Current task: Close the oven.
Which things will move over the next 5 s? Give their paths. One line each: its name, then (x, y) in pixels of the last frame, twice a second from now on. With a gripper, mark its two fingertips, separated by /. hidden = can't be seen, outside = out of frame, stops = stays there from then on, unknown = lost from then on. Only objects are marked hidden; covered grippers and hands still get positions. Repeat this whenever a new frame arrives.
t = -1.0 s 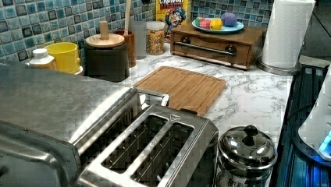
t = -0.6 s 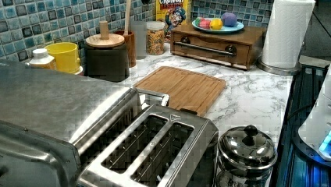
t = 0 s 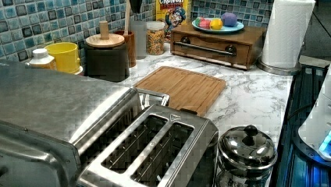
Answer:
toaster oven door: (110, 109) (110, 109) (110, 109) (110, 109) (110, 109) (110, 109) (110, 109) (110, 108) (108, 105) (105, 99) (99, 96)
black robot gripper: (135, 13)/(138, 12) (125, 30)/(128, 29) (133, 57)/(137, 56) (141, 80)/(144, 78) (137, 90)/(140, 88) (134, 93)/(137, 90) (132, 93)/(136, 91) (132, 91)/(135, 89) (128, 84)/(131, 81) (120, 69)/(123, 67) (102, 65)/(106, 63)

